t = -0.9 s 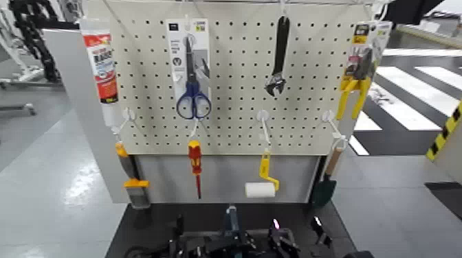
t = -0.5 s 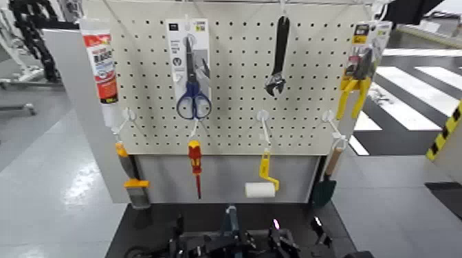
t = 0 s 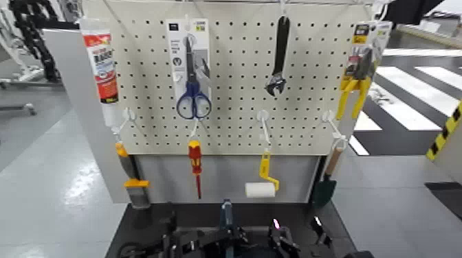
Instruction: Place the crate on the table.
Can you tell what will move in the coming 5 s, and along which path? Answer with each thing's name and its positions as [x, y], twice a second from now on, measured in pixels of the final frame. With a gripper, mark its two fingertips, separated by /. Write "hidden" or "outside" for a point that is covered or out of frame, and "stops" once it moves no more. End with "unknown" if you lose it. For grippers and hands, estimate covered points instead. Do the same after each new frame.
dark blue crate with handle: [228, 244] [227, 242] [226, 240] [224, 238] stops
robot's left gripper: [252, 238]/[252, 237] [246, 233]/[246, 232] [241, 225]/[241, 224] [239, 217]/[239, 217] [240, 213]/[240, 212] [240, 210]/[240, 209] [238, 215]/[237, 208] [228, 217]/[228, 198] [209, 208]/[214, 191] [178, 208]/[196, 196] [151, 214]/[180, 206]

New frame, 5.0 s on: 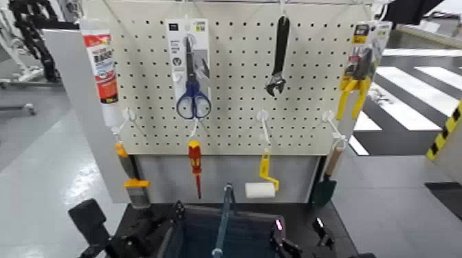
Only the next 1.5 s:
robot's left gripper: [151, 214]/[180, 206] [120, 215]/[163, 215] [116, 225]/[162, 227] [117, 228]/[164, 231]

